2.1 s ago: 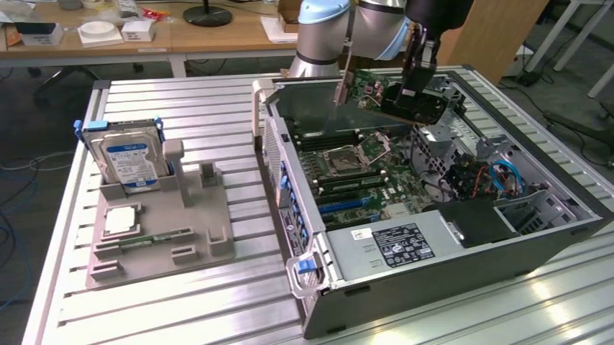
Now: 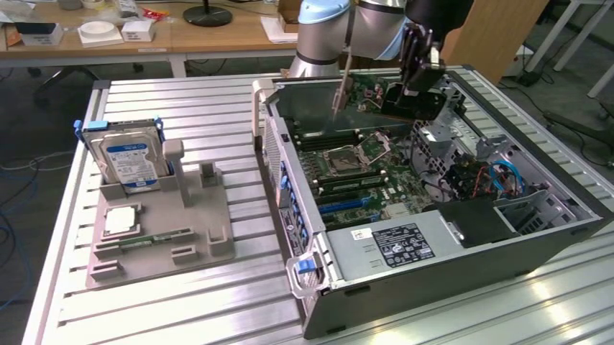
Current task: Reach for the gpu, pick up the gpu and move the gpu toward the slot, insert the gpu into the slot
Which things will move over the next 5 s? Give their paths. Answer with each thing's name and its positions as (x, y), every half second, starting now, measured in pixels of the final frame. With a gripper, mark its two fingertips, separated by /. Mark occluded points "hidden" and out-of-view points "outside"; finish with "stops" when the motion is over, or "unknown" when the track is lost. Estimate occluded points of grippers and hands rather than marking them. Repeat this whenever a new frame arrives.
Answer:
green graphics card: (390, 98) (390, 99) (390, 99) (389, 100) (389, 102) (388, 104) (387, 107) (386, 110) (386, 113) (386, 116) (386, 118)
gripper: (400, 100)/(402, 106) (400, 100)/(402, 106) (399, 100)/(403, 106) (399, 100)/(403, 106) (400, 101)/(405, 108) (400, 103)/(404, 110) (398, 105)/(403, 112) (397, 108)/(402, 115) (397, 111)/(402, 118) (396, 114)/(401, 120) (396, 117)/(401, 124)

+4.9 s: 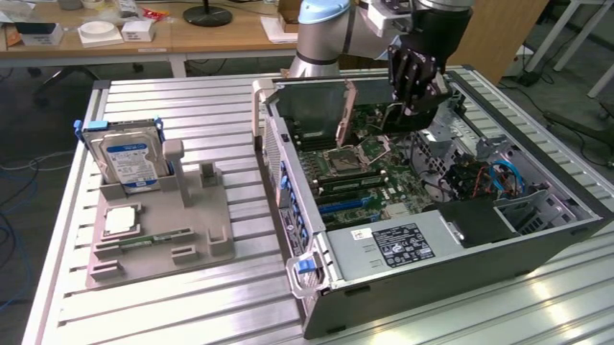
green graphics card: (386, 118) (385, 121) (385, 124) (384, 126) (383, 127) (382, 128) (381, 129) (380, 130) stops
gripper: (396, 117)/(401, 123) (397, 120)/(402, 127) (397, 122)/(402, 129) (397, 123)/(402, 130) (395, 124)/(400, 131) (393, 125)/(398, 132) (393, 126)/(398, 133) (393, 127)/(398, 134) stops

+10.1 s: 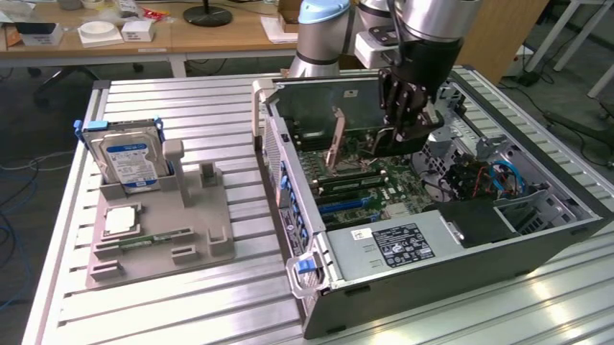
green graphics card: (374, 145) (373, 146) (372, 147) (371, 148) (370, 149) (369, 150) (368, 151) (367, 153) (366, 154) (365, 156) (363, 158)
gripper: (388, 141)/(393, 148) (386, 142)/(391, 149) (385, 142)/(390, 150) (384, 143)/(389, 150) (383, 144)/(388, 151) (382, 145)/(387, 152) (381, 146)/(386, 153) (380, 147)/(385, 154) (379, 148)/(384, 155) stops

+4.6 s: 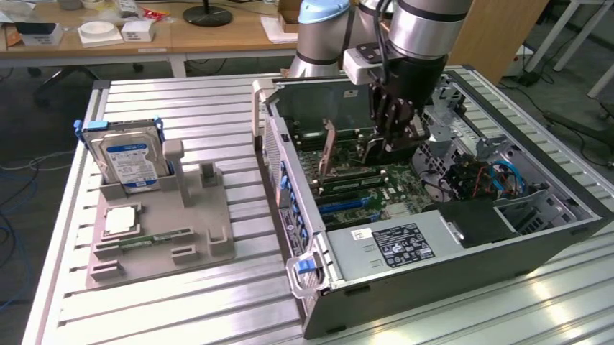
green graphics card: (365, 156) (363, 159) (362, 162) (361, 165) (360, 168) (358, 169) (357, 171) (355, 172) (352, 174) (349, 176) (348, 178)
gripper: (378, 150)/(383, 158) (377, 153)/(382, 160) (376, 156)/(381, 163) (374, 160)/(379, 167) (372, 163)/(377, 170) (370, 165)/(375, 172) (369, 166)/(373, 173) (367, 167)/(371, 174) (365, 169)/(369, 176) (361, 171)/(365, 178) (360, 172)/(364, 180)

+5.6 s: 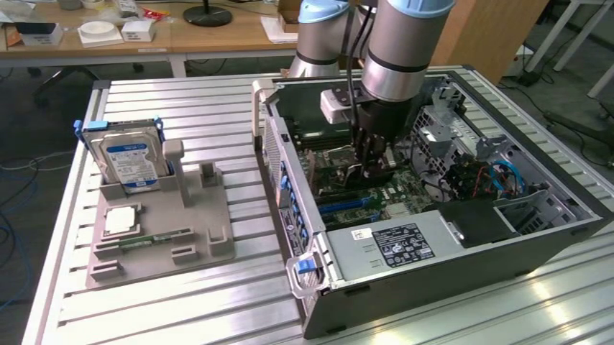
green graphics card: (347, 179) (347, 180) (347, 181) (346, 182) (343, 187) (342, 188) stops
gripper: (359, 174)/(363, 181) (359, 175)/(362, 182) (359, 176)/(363, 184) (358, 177)/(362, 185) (357, 180)/(360, 187) (355, 182)/(359, 190) stops

